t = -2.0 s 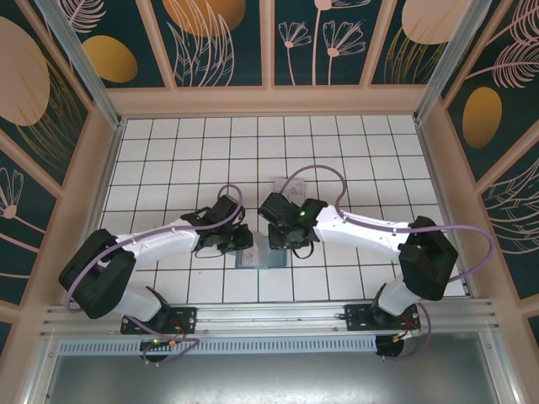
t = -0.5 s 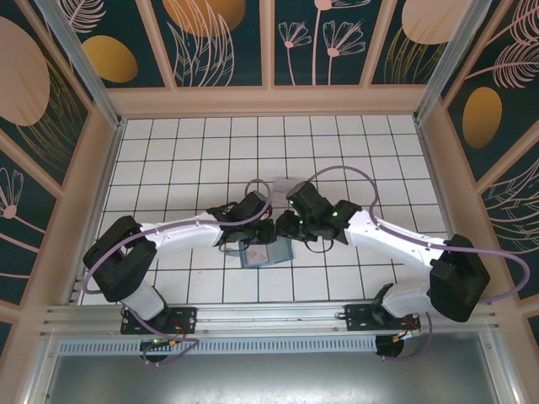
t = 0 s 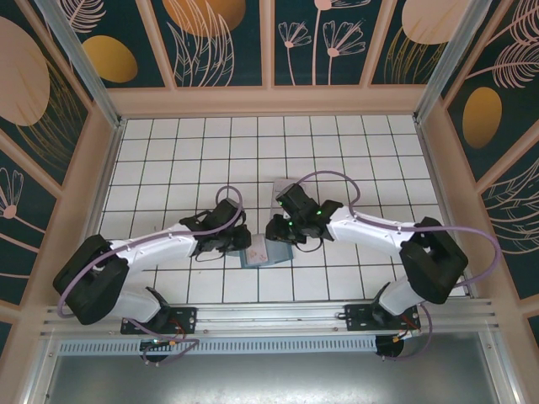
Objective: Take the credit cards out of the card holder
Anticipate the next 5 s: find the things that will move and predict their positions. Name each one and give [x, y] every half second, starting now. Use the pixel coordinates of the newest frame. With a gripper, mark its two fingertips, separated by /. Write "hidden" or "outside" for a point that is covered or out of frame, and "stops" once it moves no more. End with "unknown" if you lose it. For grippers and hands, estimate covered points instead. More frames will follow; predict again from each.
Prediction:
robot's left gripper: [245, 241]/[248, 240] [237, 247]/[241, 247] [235, 250]/[240, 250] [236, 253]/[240, 252] [237, 252]/[241, 251] [237, 252]/[241, 251] [237, 252]/[241, 251] [235, 248]/[241, 247] [241, 247]/[250, 246] stops
robot's right gripper: [269, 235]/[277, 237] [266, 240]/[273, 241] [266, 241]/[272, 242] [266, 239]/[271, 240] [265, 243]/[269, 244] stops

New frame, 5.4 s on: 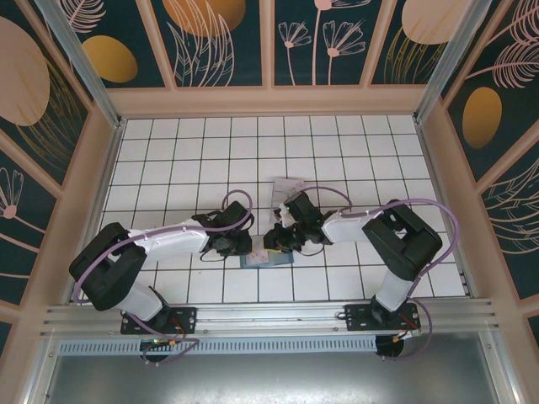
pale pink credit card: [257, 250] [257, 250] [262, 249] [272, 239] [279, 221] [284, 201] [289, 180] [290, 179] [291, 183] stops
robot's right gripper: [264, 247]/[267, 248] [264, 248]/[266, 249] [270, 246]/[271, 247] [278, 239]/[279, 239] [278, 210]/[278, 210] [285, 183]/[285, 182] [293, 180]/[293, 180] [297, 181]/[297, 181] [294, 188]/[294, 188] [289, 189]/[289, 186] [291, 181]/[292, 172]

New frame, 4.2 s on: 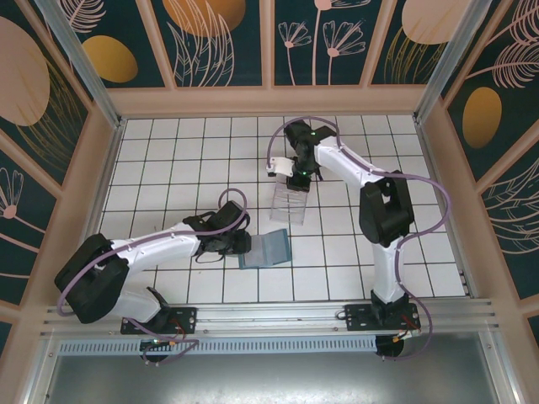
robot's left gripper: [239, 245]/[247, 245] [238, 246]/[246, 246] [238, 246]/[246, 246] [238, 244]/[246, 243] [232, 233]/[241, 232] [221, 229]/[229, 226] [207, 228]/[216, 224] [208, 229]/[217, 225] [211, 228]/[220, 225] [227, 234]/[234, 232] [239, 235]/[241, 235]
robot's right gripper: [292, 187]/[292, 187] [289, 186]/[290, 181] [292, 175]/[293, 164] [283, 169]/[290, 160] [263, 195]/[269, 192] [250, 233]/[257, 230] [245, 246]/[255, 242] [246, 250]/[257, 246] [250, 247]/[252, 247] [252, 243]/[252, 243] [254, 240]/[255, 240]

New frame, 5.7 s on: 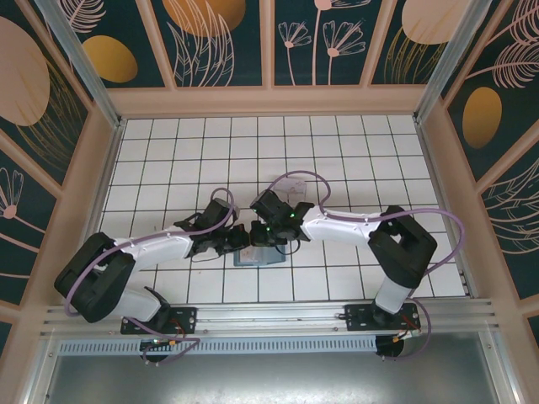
robot's left gripper: [248, 242]/[249, 242] [253, 245]/[253, 245] [265, 247]/[266, 247] [271, 244]/[272, 244] [271, 236]/[272, 236] [256, 227]/[257, 227] [245, 234]/[247, 233] [240, 240]/[242, 240] [240, 247]/[242, 247] stops
robot's right gripper: [255, 240]/[257, 240] [257, 233]/[266, 233] [273, 223]/[282, 225] [275, 225]/[284, 226] [275, 223]/[284, 225] [270, 226]/[279, 228] [261, 233]/[270, 234] [253, 241]/[261, 242] [257, 246]/[262, 247] stops

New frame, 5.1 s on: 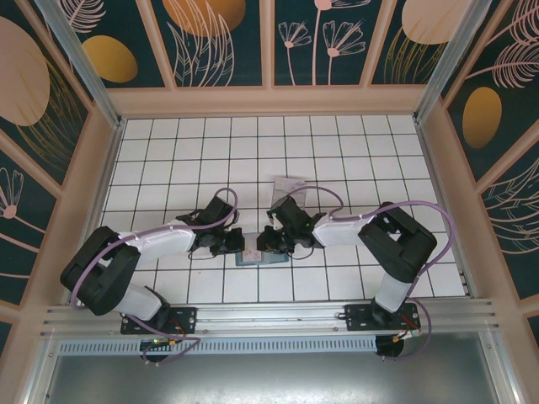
pale pink credit card: [252, 247] [252, 247] [252, 247] [252, 247] [253, 247] [256, 248] [263, 247] [275, 237] [281, 207] [284, 191] [289, 181]
robot's right gripper: [259, 248]/[262, 248] [260, 247]/[262, 248] [262, 247]/[263, 248] [261, 247]/[263, 248] [262, 248]/[262, 248] [266, 248]/[266, 248] [269, 249]/[270, 249] [279, 238]/[279, 238] [285, 205]/[285, 205] [290, 197]/[290, 197] [296, 186]/[296, 186]

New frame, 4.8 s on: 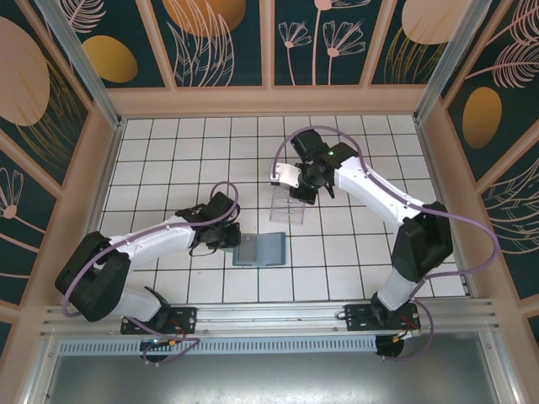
robot's left gripper: [234, 240]/[237, 240] [234, 239]/[237, 239] [234, 238]/[236, 238] [234, 237]/[236, 237] [234, 237]/[236, 237] [234, 237]/[237, 237] [236, 236]/[238, 236] [235, 233]/[238, 233] [224, 232]/[228, 231] [209, 232]/[213, 230] [208, 231]/[213, 230]
robot's right gripper: [294, 193]/[294, 193] [296, 177]/[296, 176] [298, 180]/[298, 180] [296, 187]/[296, 187] [294, 186]/[295, 183] [292, 180]/[292, 174] [287, 171]/[290, 165] [272, 199]/[276, 196] [252, 227]/[258, 225] [241, 246]/[251, 242] [239, 250]/[251, 245]

